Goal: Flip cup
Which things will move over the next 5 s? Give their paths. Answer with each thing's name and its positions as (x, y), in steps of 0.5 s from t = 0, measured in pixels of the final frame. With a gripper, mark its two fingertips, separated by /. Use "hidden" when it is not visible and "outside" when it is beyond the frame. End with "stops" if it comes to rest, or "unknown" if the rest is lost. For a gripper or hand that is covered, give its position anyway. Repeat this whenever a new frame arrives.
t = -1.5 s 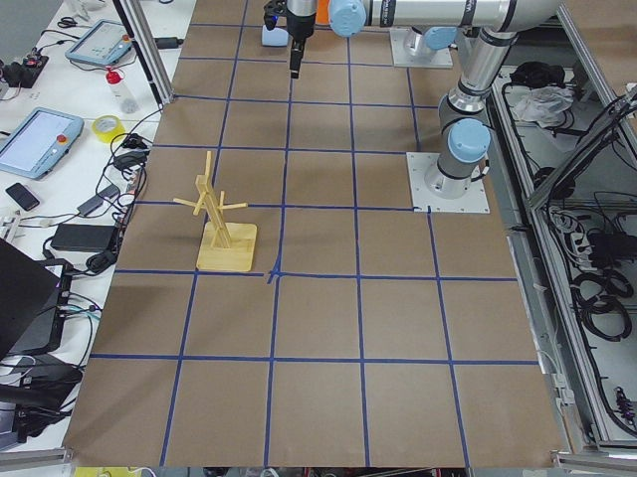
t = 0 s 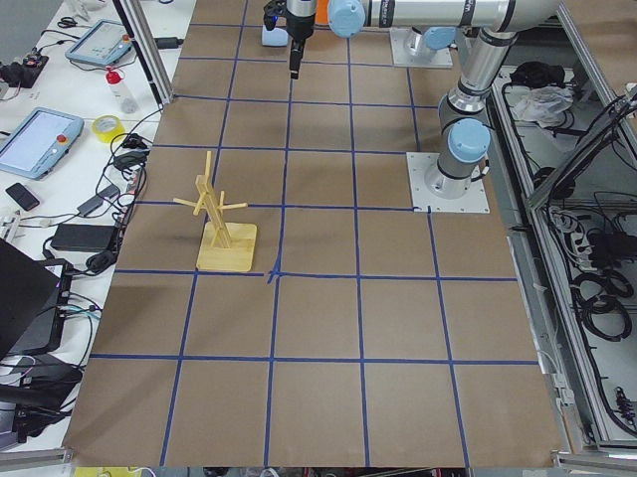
robot's right gripper: outside outside (266, 15)/(269, 2) (268, 29)/(271, 16) (269, 36)/(271, 23) (272, 41)/(273, 28) (269, 43)/(271, 31) (270, 47)/(272, 34) (272, 48)/(274, 39) (274, 46)/(274, 42) (273, 39)/(271, 36)

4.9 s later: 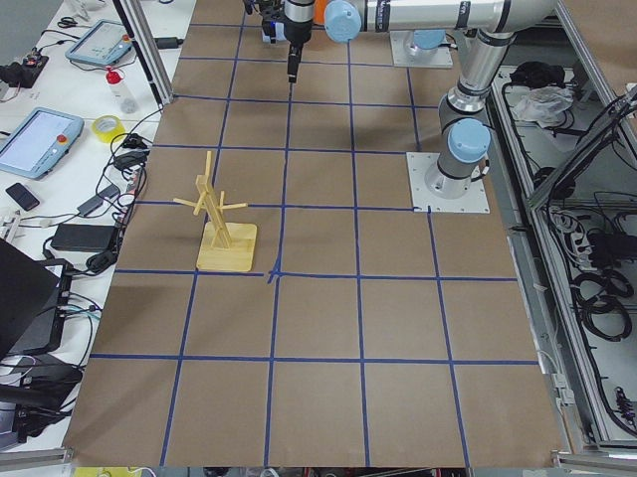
light blue cup: (275, 33) (277, 40) (278, 47) (280, 55) (281, 62) (282, 69) (280, 81) (280, 91) (281, 99) (283, 107) (283, 110)
robot's right gripper: (273, 40)/(272, 37) (274, 45)/(271, 42) (281, 58)/(276, 56) (291, 64)/(286, 62) (290, 69)/(284, 68) (289, 76)/(282, 76) (283, 91)/(277, 91) (285, 100)/(279, 100) (285, 109)/(279, 108) (287, 112)/(280, 112) (287, 115)/(281, 115)

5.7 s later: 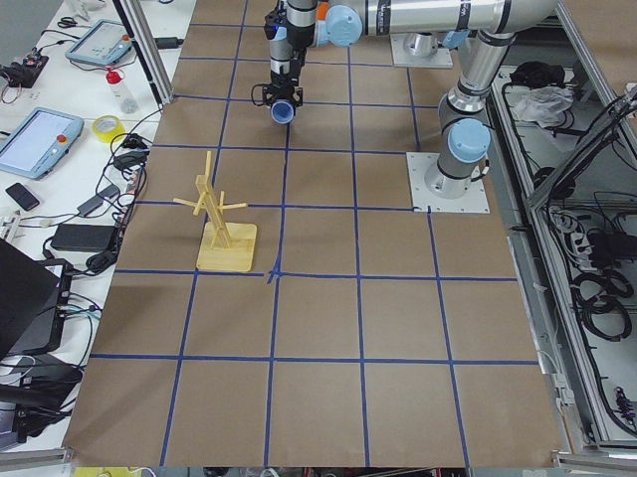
robot's left gripper: (295, 86)/(300, 68) (295, 87)/(300, 68) (295, 87)/(300, 68) (295, 87)/(300, 68) (295, 87)/(300, 68) (295, 87)/(300, 69) (296, 88)/(301, 69) (295, 89)/(300, 70) (286, 95)/(294, 75) (273, 109)/(281, 87) (274, 120)/(282, 98)
robot's right gripper: (291, 119)/(278, 118) (296, 119)/(274, 118) (293, 113)/(270, 111) (286, 96)/(264, 92) (285, 57)/(264, 52) (292, 18)/(273, 9) outside outside outside stops

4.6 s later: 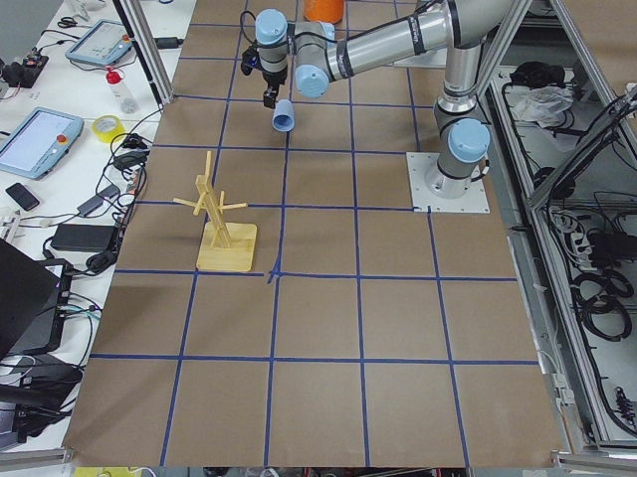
light blue cup: (284, 116) (284, 116) (284, 116) (282, 115) (278, 112) (273, 110) (260, 118) (247, 126) (238, 138) (234, 153) (235, 158)
robot's left gripper: (272, 111)/(281, 89) (275, 123)/(282, 100) (280, 128)/(286, 105) (283, 123)/(286, 103) (280, 111)/(281, 101) (278, 99)/(278, 97) (268, 95)/(269, 94) (252, 103)/(252, 102) (242, 130)/(243, 128) (237, 143)/(237, 142) (236, 152)/(236, 150)

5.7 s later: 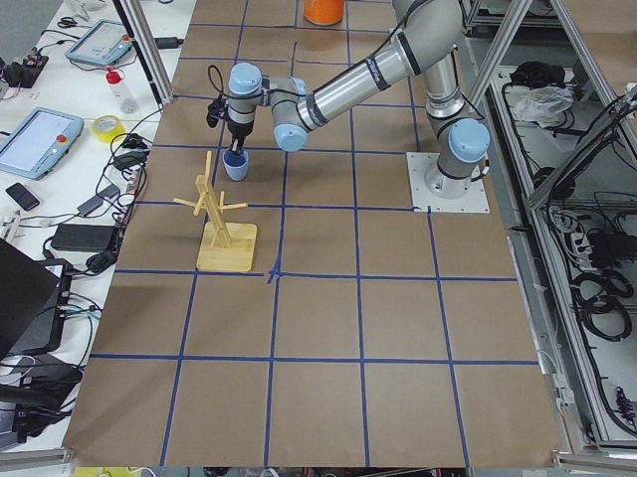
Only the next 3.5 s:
robot's left gripper: (237, 154)/(238, 152) (234, 151)/(238, 139) (228, 133)/(236, 117) (261, 104)/(269, 87) (301, 84)/(306, 65) (305, 82)/(309, 62) (301, 78)/(301, 57) (301, 77)/(299, 56)

